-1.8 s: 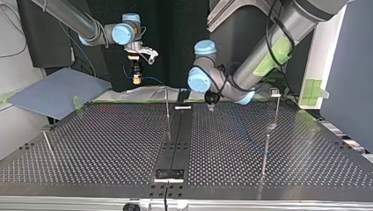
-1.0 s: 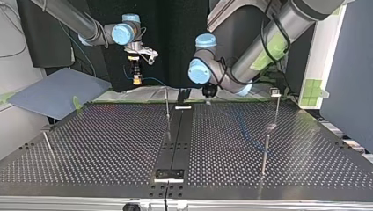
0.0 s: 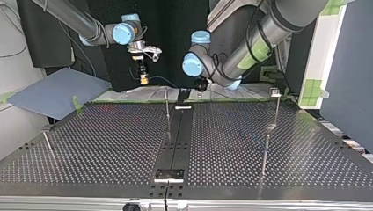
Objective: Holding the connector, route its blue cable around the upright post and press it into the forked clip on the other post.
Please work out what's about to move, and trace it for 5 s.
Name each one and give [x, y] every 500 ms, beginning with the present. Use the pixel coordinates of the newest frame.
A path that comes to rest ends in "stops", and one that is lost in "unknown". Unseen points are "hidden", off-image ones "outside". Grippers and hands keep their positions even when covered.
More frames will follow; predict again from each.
robot's left gripper: [201, 93] [199, 94] [193, 92] [189, 90] [186, 89] [187, 89] [187, 89] [186, 88] [185, 87] stops

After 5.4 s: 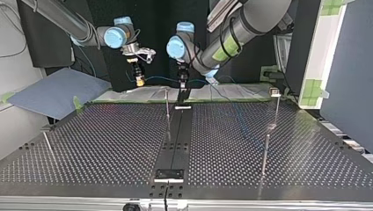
blue cable with connector: [217, 91] [215, 91] [212, 92] [209, 94] [206, 96] [204, 96] [203, 96] [203, 98] [204, 101] stops
robot's left gripper: [183, 86] [183, 83] [182, 83] [180, 86] [178, 86] [177, 87] [176, 88] [176, 91] [177, 95] stops
robot's right gripper: [141, 81] [142, 79] [139, 81] [133, 84] [131, 84] [128, 85] [129, 85] [129, 87] [128, 89] stops

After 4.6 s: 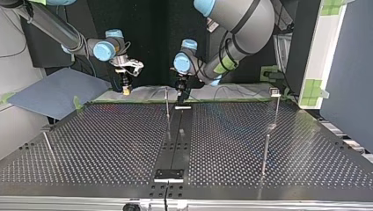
robot's left gripper: [179, 94] [179, 96] [180, 98] [181, 99] [182, 99] [181, 103] [180, 102] [180, 97] [176, 93] [172, 91] [171, 88]
robot's right gripper: [128, 90] [127, 91] [122, 93] [124, 90] [122, 93] [121, 101] [120, 103] [122, 102] stops

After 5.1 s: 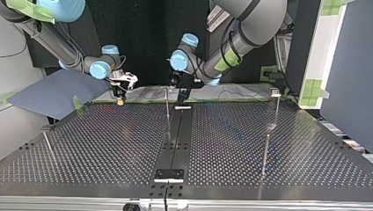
robot's left gripper: [171, 88] [172, 87] [173, 88] [175, 89] [179, 89] [185, 83] [190, 76] [198, 63] [207, 59] stops
robot's right gripper: [122, 100] [121, 100] [121, 100] [121, 100] [121, 100] [121, 100] [122, 100] [122, 100] [122, 100] [119, 102] [112, 109]

